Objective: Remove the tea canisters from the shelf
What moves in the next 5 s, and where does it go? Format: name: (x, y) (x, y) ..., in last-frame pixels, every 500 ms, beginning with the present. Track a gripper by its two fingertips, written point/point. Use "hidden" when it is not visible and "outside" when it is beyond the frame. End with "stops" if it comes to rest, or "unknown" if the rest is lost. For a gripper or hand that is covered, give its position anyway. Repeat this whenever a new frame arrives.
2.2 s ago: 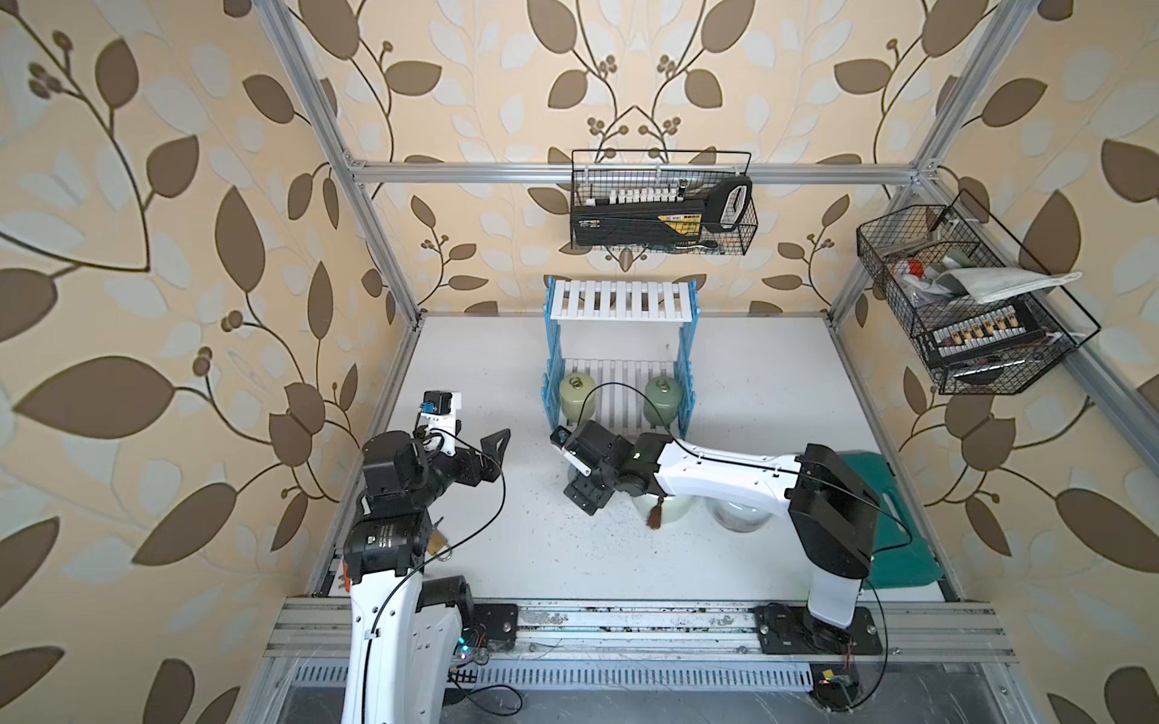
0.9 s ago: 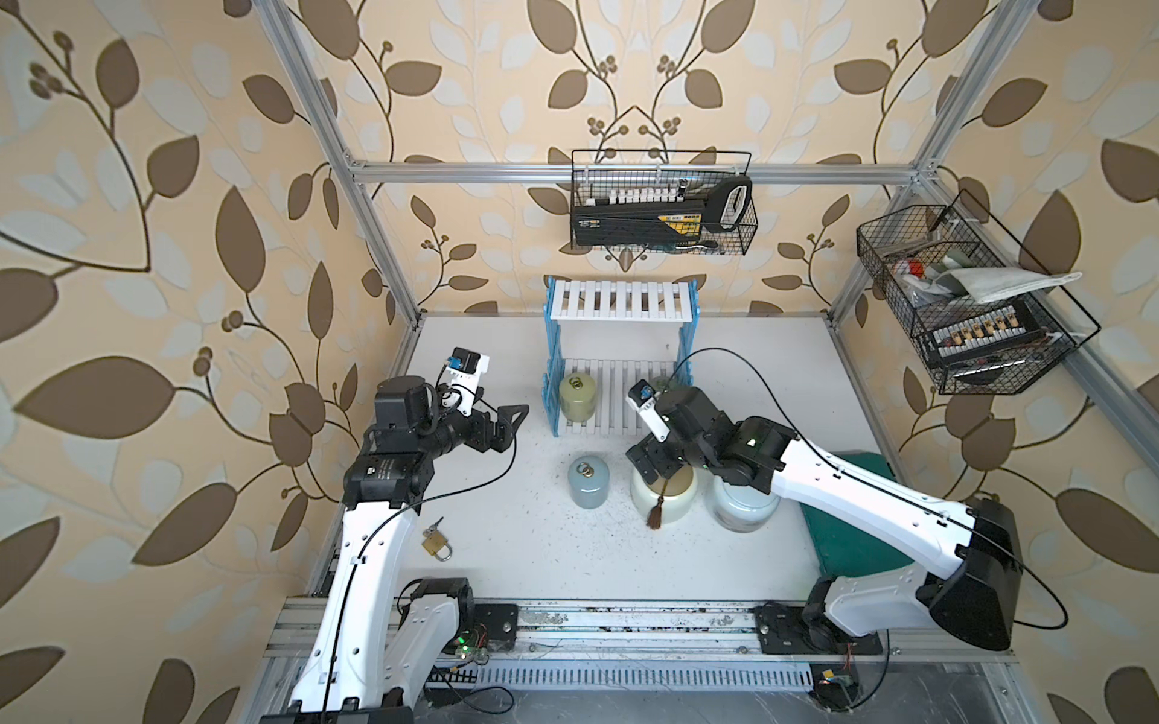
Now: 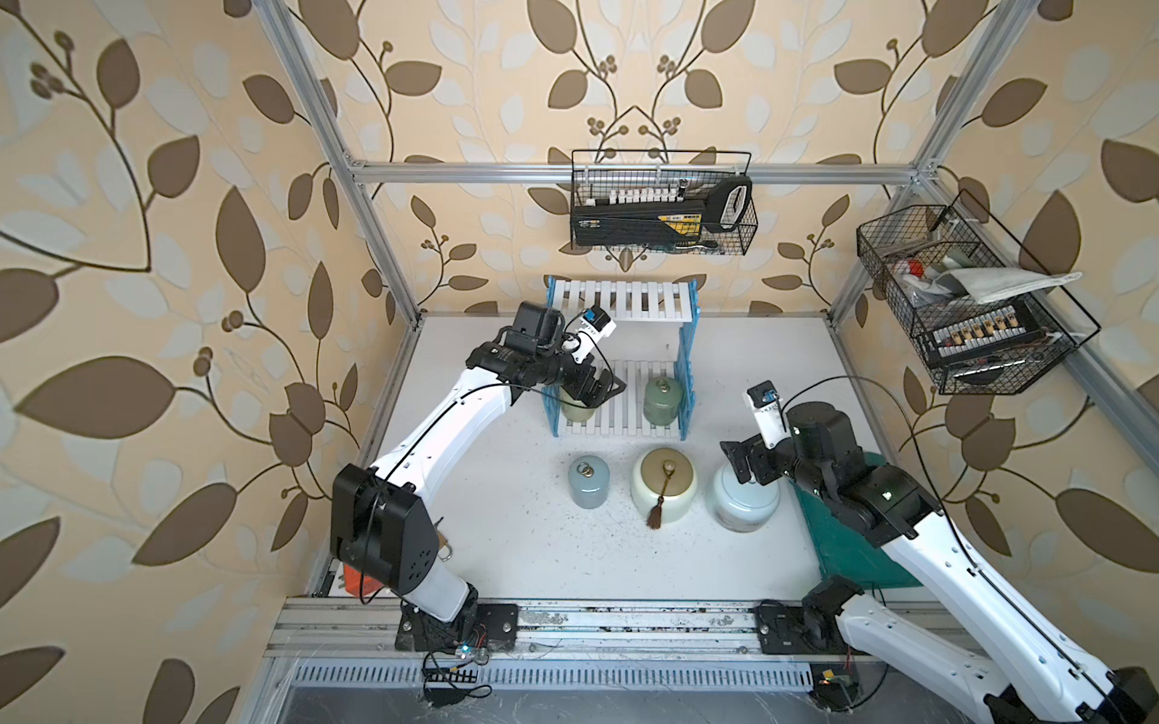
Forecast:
dark green tea canister: (663, 400) (663, 400) (663, 400) (663, 400) (663, 400) (663, 400) (659, 401) (652, 390) (619, 390) (572, 409) (537, 437)
robot's left gripper: (594, 360)/(624, 387) (618, 369)/(646, 394) (628, 378)/(656, 402) (645, 378)/(672, 403) (654, 386)/(678, 413) (660, 380)/(679, 405) (656, 385)/(674, 411) (653, 370)/(670, 400) (623, 367)/(639, 401) (563, 386)/(583, 421) (520, 419)/(547, 446)
robot's right gripper: (723, 445)/(769, 422) (737, 455)/(786, 432) (749, 447)/(801, 428) stops

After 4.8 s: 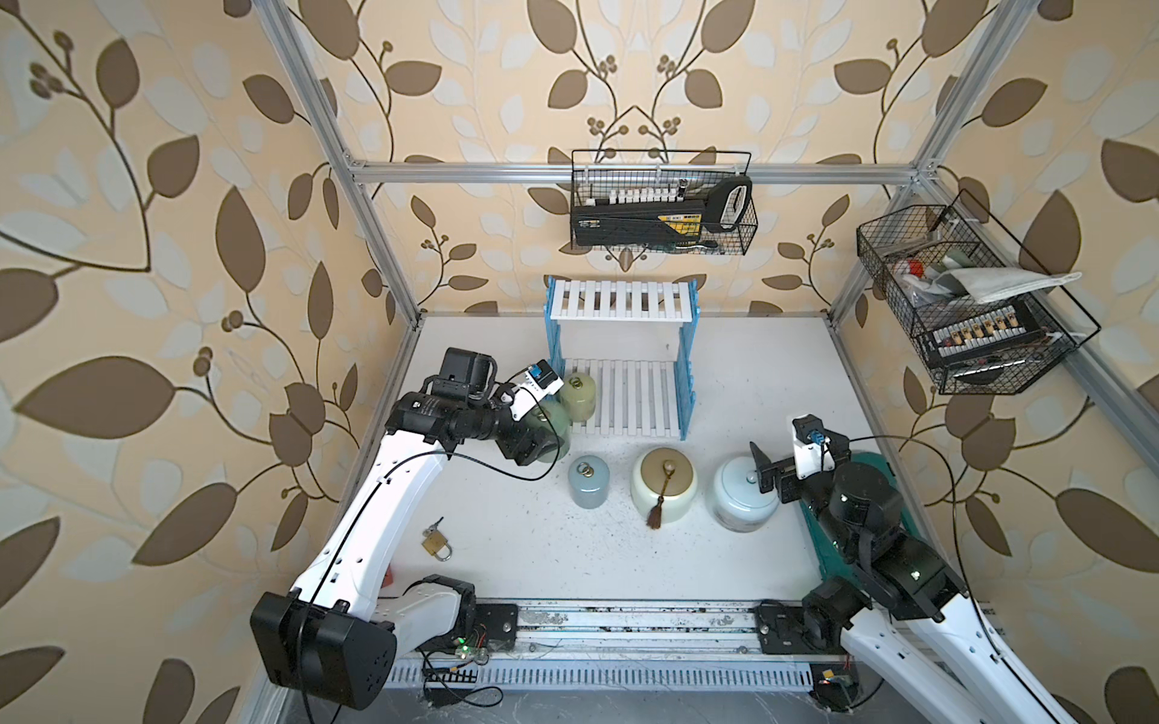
dark green tea canister: (545, 425) (527, 451) (527, 465) (528, 471) stops
robot's left gripper: (537, 410)/(560, 442) (516, 433)/(544, 456) (518, 448)/(544, 471) (520, 456)/(545, 479) (522, 459)/(546, 483) (519, 454)/(547, 482) (506, 443)/(537, 469) (480, 428)/(520, 444) (455, 423)/(500, 430) (434, 422)/(483, 424) (425, 423)/(475, 422)
robot's right gripper: (752, 445)/(806, 427) (752, 445)/(806, 427) (752, 445)/(806, 428) (754, 445)/(808, 427) (752, 445)/(806, 427) (744, 450)/(795, 429) (709, 444)/(752, 414) (636, 447)/(669, 408) (590, 427)/(622, 392) (575, 405)/(607, 378) (561, 399)/(592, 374)

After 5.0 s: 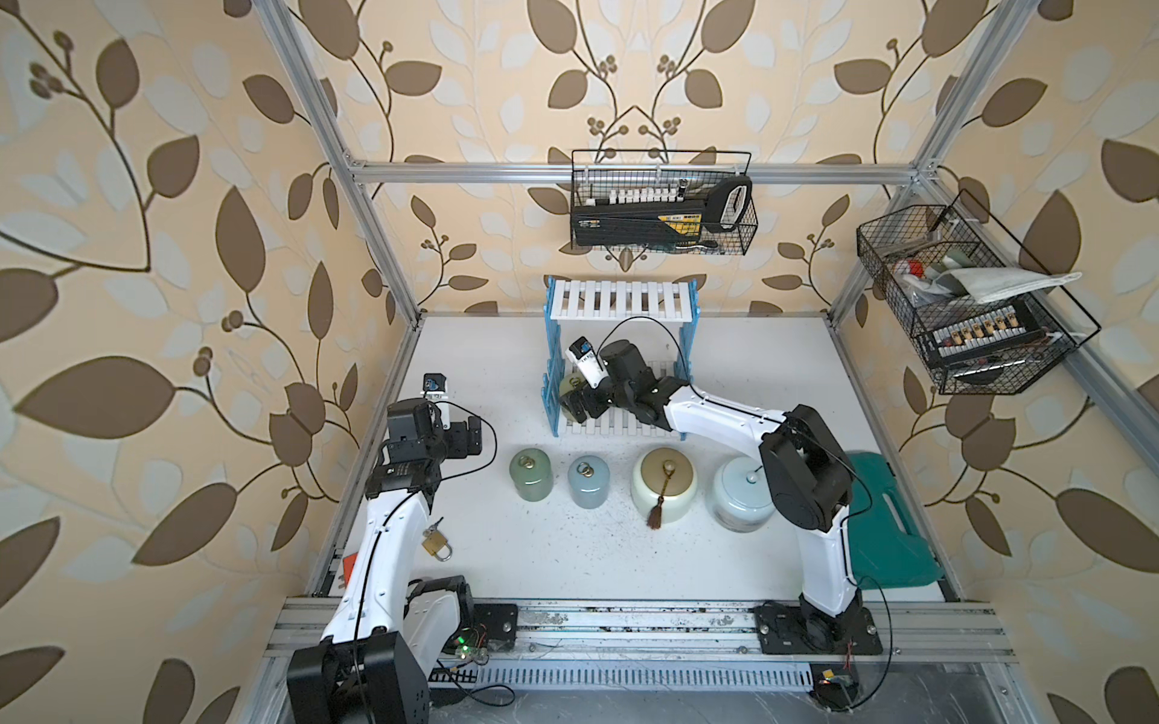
yellow-green tea canister: (578, 396) (578, 396) (582, 397) (586, 407) (564, 422) (518, 438) (481, 461) (476, 470) (475, 474) stops
robot's left gripper: (425, 423)/(475, 422) (424, 421)/(474, 420) (420, 415)/(471, 413) (412, 406)/(464, 401) (399, 402)/(453, 393) stops
robot's right gripper: (561, 399)/(592, 374) (566, 399)/(593, 379) (569, 398)/(592, 380) (573, 415)/(598, 393) (556, 435)/(580, 406) (504, 450)/(527, 418) (470, 471)/(492, 440) (464, 479)/(484, 448) (466, 484)/(484, 453) (453, 482)/(477, 440) (471, 461)/(499, 416)

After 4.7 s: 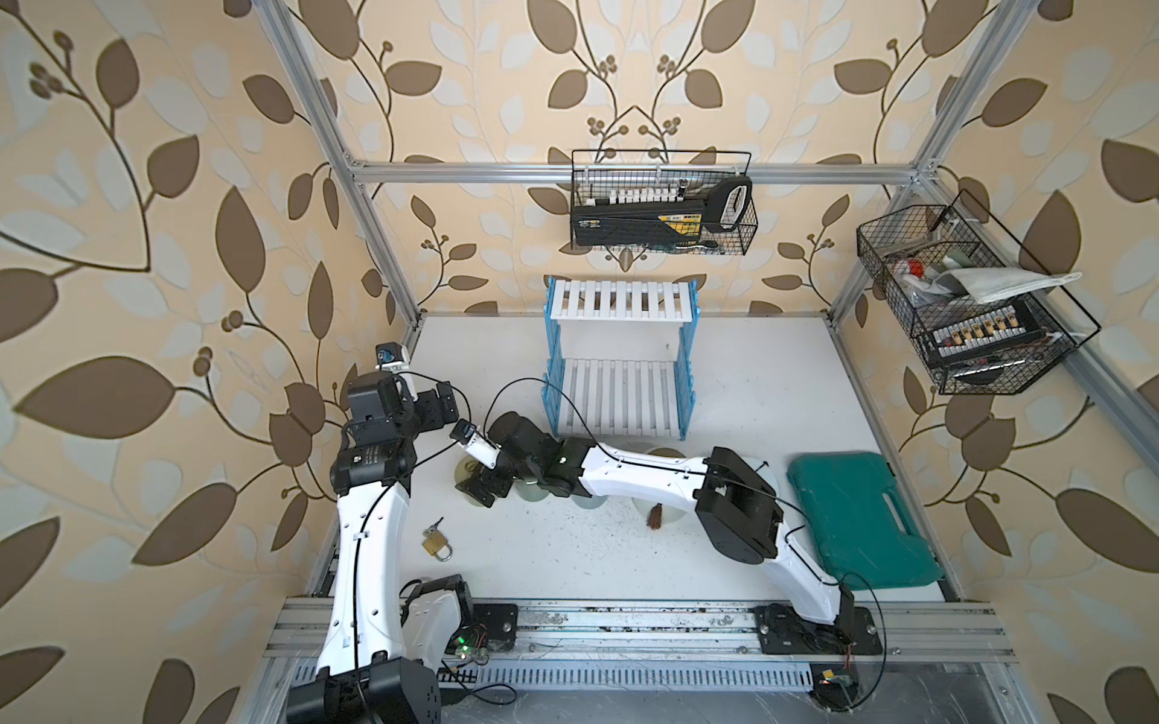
robot's left gripper: (393, 399)/(447, 388) (408, 396)/(459, 388) (427, 399)/(473, 390) (439, 416)/(481, 405) (442, 421)/(483, 412) (444, 422)/(484, 414) stops
robot's right gripper: (459, 483)/(483, 440) (504, 434)/(536, 394) (579, 415)/(616, 381) (681, 398)/(726, 377) (745, 395)/(795, 385) (748, 409)/(796, 404) (757, 397)/(806, 396) (756, 407)/(805, 407) (754, 414)/(802, 414) stops

